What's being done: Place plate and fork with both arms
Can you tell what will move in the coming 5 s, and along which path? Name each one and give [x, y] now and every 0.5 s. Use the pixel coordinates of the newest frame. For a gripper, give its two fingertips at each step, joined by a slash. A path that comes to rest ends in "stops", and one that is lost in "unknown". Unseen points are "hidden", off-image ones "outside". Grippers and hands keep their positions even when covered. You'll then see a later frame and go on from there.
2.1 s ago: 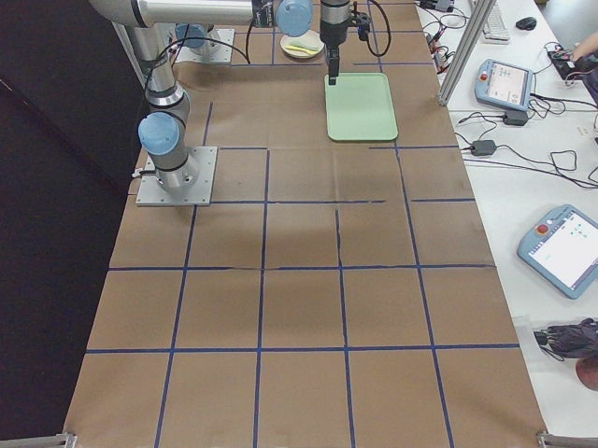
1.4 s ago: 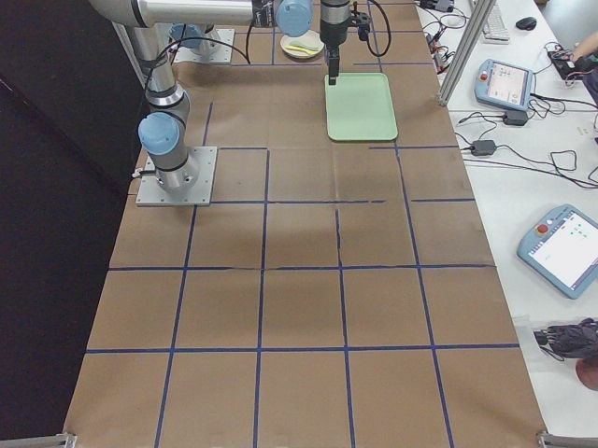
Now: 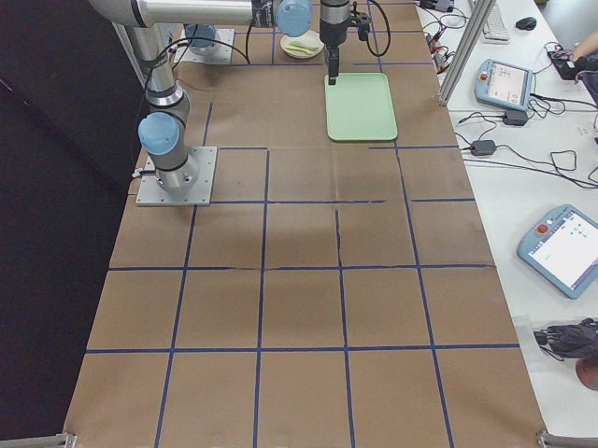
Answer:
cream round plate: [302, 44] [302, 44] [302, 44] [302, 44] [302, 44] [303, 44] [303, 45] [313, 51] [329, 63] [350, 81] [352, 87]
yellow plastic fork: [300, 49] [300, 49] [300, 49] [300, 49] [300, 49] [301, 49] [302, 49] [311, 56] [327, 70] [348, 90] [351, 95]
pale green spoon: [304, 44] [304, 44] [304, 44] [304, 44] [304, 44] [305, 45] [305, 46] [315, 52] [331, 65] [352, 84] [354, 90]
robot's left gripper: outside outside/[302, 8] [311, 16]/[307, 22] [310, 25]/[305, 29] [307, 29]/[303, 33] [305, 32]/[304, 33] [306, 32]/[306, 32] [311, 36]/[311, 37] [325, 47]/[325, 47] [346, 70]/[346, 70] [351, 83]/[351, 83]

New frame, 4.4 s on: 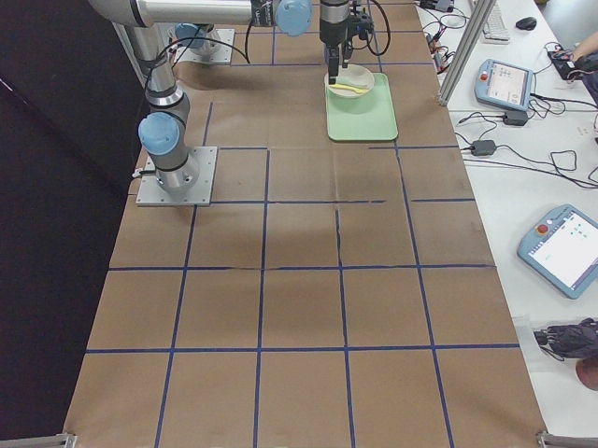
cream round plate: [349, 80] [352, 86] [355, 93] [357, 98] stops
yellow plastic fork: [348, 89] [350, 95] [353, 100] [355, 105] stops
pale green spoon: [351, 83] [354, 89] [356, 95] [358, 100] stops
robot's left gripper: [343, 67]/[343, 67] [351, 82]/[351, 82] [352, 77]/[354, 81] [346, 29]/[349, 38] outside outside outside outside outside stops
robot's right gripper: [330, 66]/[331, 84] [330, 66]/[331, 84] [330, 66]/[331, 84] [331, 65]/[333, 84] [338, 65]/[338, 83] [346, 62]/[346, 79] [353, 64]/[352, 79] [356, 81]/[355, 95] [359, 95]/[358, 106] [360, 101]/[359, 108] [359, 103]/[358, 110]

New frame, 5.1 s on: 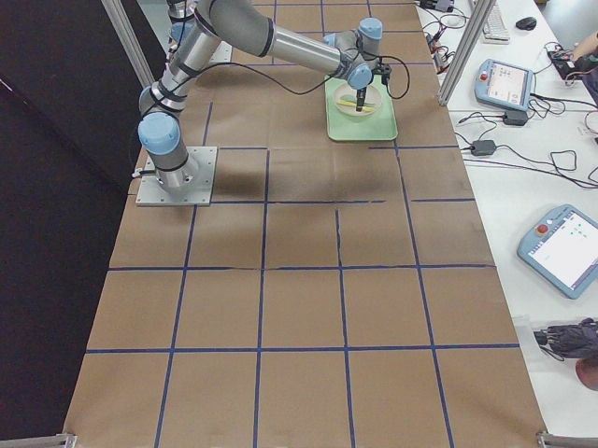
yellow plastic fork: [355, 105] [356, 106] [357, 106] [357, 103] [357, 98] [358, 93] [361, 95] [363, 108] [365, 125] stops
robot's right gripper: [359, 103]/[358, 111] [359, 105]/[358, 112] [359, 106]/[359, 111] [360, 107]/[360, 109] [361, 104]/[361, 105] [362, 95]/[361, 97] [363, 93]/[363, 94] [368, 110]/[369, 112] [369, 126]/[369, 128] [369, 128]/[369, 130] [370, 119]/[371, 128]

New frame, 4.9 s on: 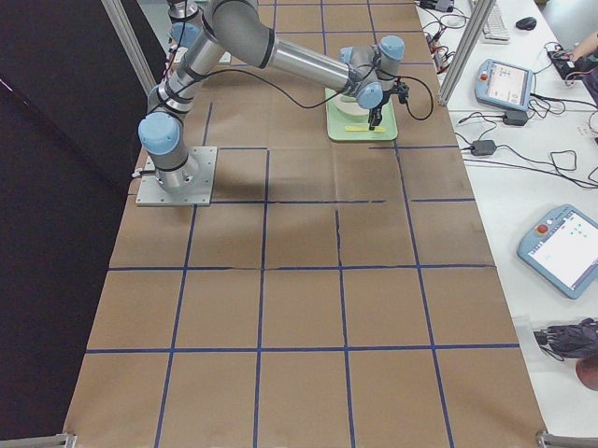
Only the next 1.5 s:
robot's right gripper: [370, 124]/[371, 130] [369, 103]/[371, 118] [358, 86]/[361, 103] [334, 71]/[336, 89]

